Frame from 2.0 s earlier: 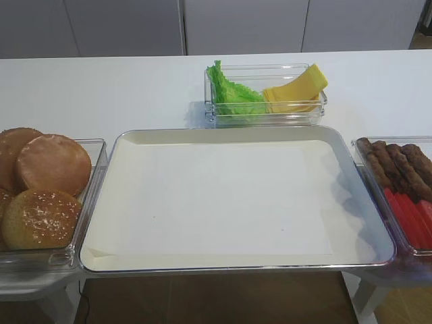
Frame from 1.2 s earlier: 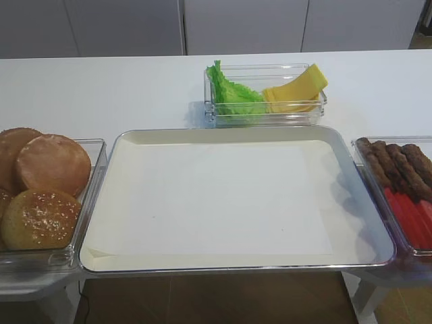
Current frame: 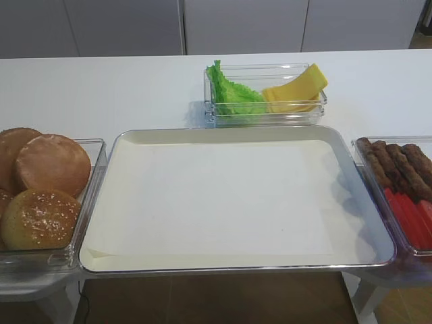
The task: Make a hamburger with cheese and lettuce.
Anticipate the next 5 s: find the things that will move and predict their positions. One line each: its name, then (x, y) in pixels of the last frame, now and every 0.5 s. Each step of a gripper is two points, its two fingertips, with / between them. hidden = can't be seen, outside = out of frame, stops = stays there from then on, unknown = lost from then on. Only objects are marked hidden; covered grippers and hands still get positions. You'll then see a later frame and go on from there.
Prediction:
bottom bun half: (18, 160) (18, 160) (18, 160) (18, 160) (18, 160) (18, 160) (18, 160) (18, 160) (18, 160) (17, 158) (31, 147)
black robot gripper: outside outside outside (11, 132)/(1, 137) (18, 137)/(4, 144) (20, 138)/(6, 147) (21, 138)/(8, 148) (23, 140)/(12, 148) (23, 142)/(16, 148) (20, 140)/(16, 146) (34, 129)/(29, 134)

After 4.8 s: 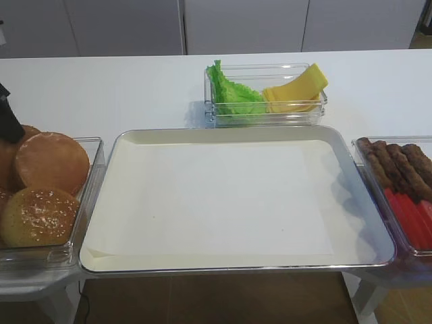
bottom bun half: (17, 157) (46, 136) (75, 116) (103, 95) (179, 124) (204, 150) (189, 160) (193, 179) (203, 181) (211, 182) (214, 182)
plain brown bun half: (51, 164) (52, 170) (52, 176) (52, 181) stops
white paper sheet: (219, 198) (219, 198) (219, 198) (219, 198) (219, 198) (219, 198) (219, 198) (219, 198) (220, 197) (225, 194) (226, 193)
black robot gripper: (20, 139)/(16, 144) (49, 117)/(44, 122) (79, 95)/(72, 99) (109, 73)/(101, 76) (197, 118)/(187, 121) (215, 144)/(213, 156) (201, 153)/(201, 166) (207, 169)/(209, 184) (217, 171)/(221, 186) (225, 172)/(228, 187) (228, 172)/(231, 188)

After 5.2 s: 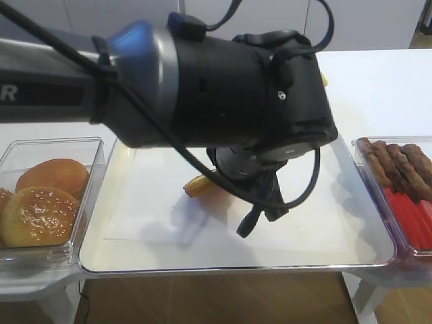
bottom bun half: (215, 182) (215, 182) (216, 185) (217, 191) stops
black robot gripper: (228, 172)/(232, 188) (229, 171)/(234, 191) (229, 168)/(243, 201) (226, 163)/(250, 210) (214, 147)/(241, 199) (192, 113)/(174, 121) outside outside outside outside outside

